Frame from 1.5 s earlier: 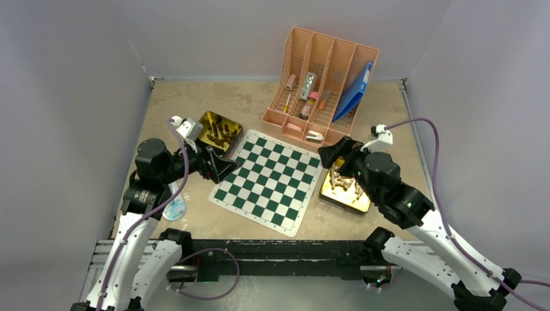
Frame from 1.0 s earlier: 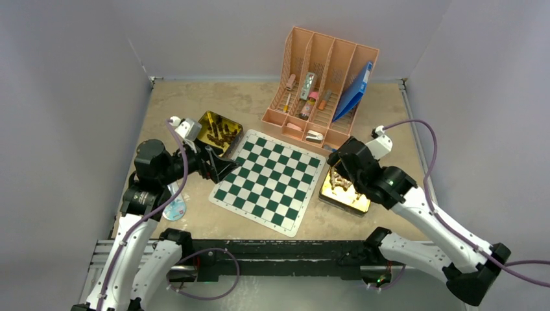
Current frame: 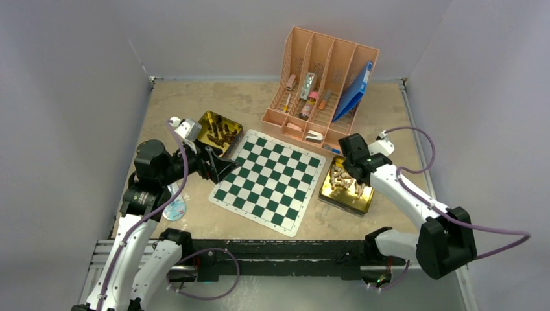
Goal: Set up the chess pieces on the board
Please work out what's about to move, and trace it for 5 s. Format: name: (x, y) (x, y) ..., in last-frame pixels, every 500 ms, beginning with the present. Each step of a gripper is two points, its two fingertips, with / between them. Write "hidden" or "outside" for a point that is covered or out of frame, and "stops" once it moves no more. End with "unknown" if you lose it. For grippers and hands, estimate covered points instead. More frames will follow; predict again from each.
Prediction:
light wooden chess piece: (343, 181) hidden hidden hidden hidden hidden hidden hidden hidden (326, 155) (302, 155)
light wooden pawn: (341, 183) (341, 183) (341, 183) (341, 183) (341, 183) hidden hidden hidden hidden (325, 159) (301, 157)
robot's left gripper: (223, 150)/(238, 163) (223, 151)/(238, 163) (223, 151)/(238, 163) (223, 150)/(238, 162) (223, 150)/(238, 162) (222, 150)/(238, 162) (222, 150)/(238, 162) (221, 150)/(237, 162) (226, 156)/(240, 164) (240, 160)/(247, 160) (253, 161)/(256, 159)
robot's right gripper: (352, 164)/(355, 168) (348, 168)/(353, 173) (347, 173)/(352, 178) (346, 179)/(350, 184) (346, 179)/(349, 183) (347, 180)/(348, 182) (353, 164)/(355, 165) (355, 160)/(357, 161) (347, 153)/(349, 154) (329, 151)/(330, 152) (300, 154)/(301, 154)

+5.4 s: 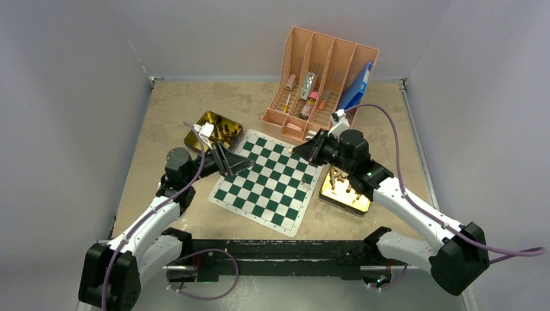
light wooden chess piece: (293, 151) hidden hidden (310, 170) stops
light wooden pawn: (304, 182) (312, 189) stops
robot's left gripper: (250, 160)/(254, 161) (242, 149)/(252, 154) (224, 157)/(239, 167) stops
robot's right gripper: (294, 149)/(295, 149) (305, 153)/(306, 153) (310, 163)/(312, 163) (311, 164)/(312, 164) (310, 164)/(312, 164) (310, 166)/(312, 166) (310, 166)/(312, 166) (310, 167)/(311, 167) (309, 167)/(313, 167) (311, 161)/(317, 161) (309, 156)/(315, 156)

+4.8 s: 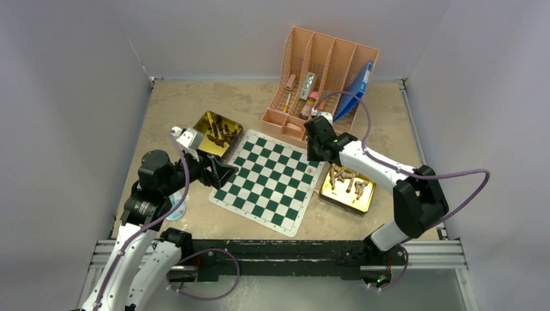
robot's right gripper: (311, 156)/(317, 155) (308, 164)/(314, 164) stops

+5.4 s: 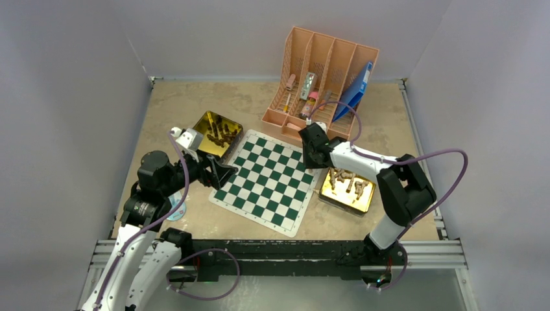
robot's right gripper: (308, 165)/(315, 165) (303, 170)/(309, 168) (297, 181)/(301, 177) (307, 192)/(309, 188) (311, 188)/(313, 184) (312, 188)/(314, 184) (313, 188)/(316, 184) (312, 189)/(315, 185) (312, 189)/(314, 186) (312, 189)/(313, 187) (308, 185)/(310, 183)

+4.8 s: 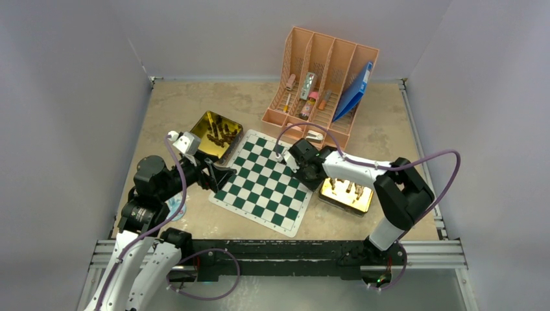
light wooden pawn: hidden hidden (260, 158) (255, 158) (249, 162) (248, 170) (245, 176) (244, 176) (243, 175) hidden hidden
robot's left gripper: (219, 157)/(236, 169) (221, 158)/(236, 168) (240, 168)/(246, 174) (249, 161)/(249, 167) (251, 162)/(252, 164) (251, 168)/(251, 171) (248, 177)/(248, 181) (247, 177)/(247, 181) (247, 174)/(247, 179) (247, 174)/(248, 178) (243, 166)/(247, 185)
robot's right gripper: (311, 188)/(312, 186) (298, 167)/(299, 165) (262, 152)/(263, 151) (260, 147)/(261, 147) (248, 155)/(249, 154) (252, 163)/(253, 161) (255, 172)/(258, 169) (252, 175)/(254, 173) (246, 171)/(249, 169) (243, 173)/(244, 172) (258, 168)/(259, 167)

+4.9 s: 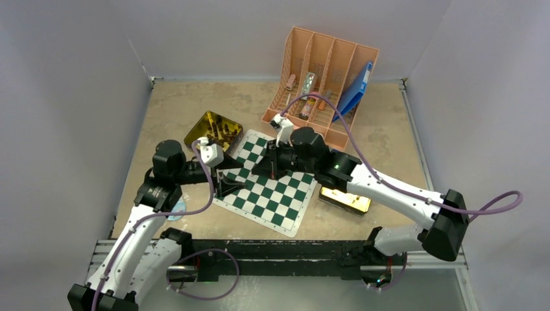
robot's left gripper: (244, 166)/(248, 184) (231, 160)/(245, 180) (227, 164)/(243, 180) stops
robot's right gripper: (254, 169)/(255, 169) (291, 156)/(291, 156) (302, 161)/(302, 161) (303, 166)/(304, 166) (302, 164)/(303, 163) (301, 164)/(302, 163) (300, 163)/(303, 163) (299, 163)/(304, 163) (301, 157)/(306, 157) (323, 142)/(330, 144) (349, 157)/(354, 161)

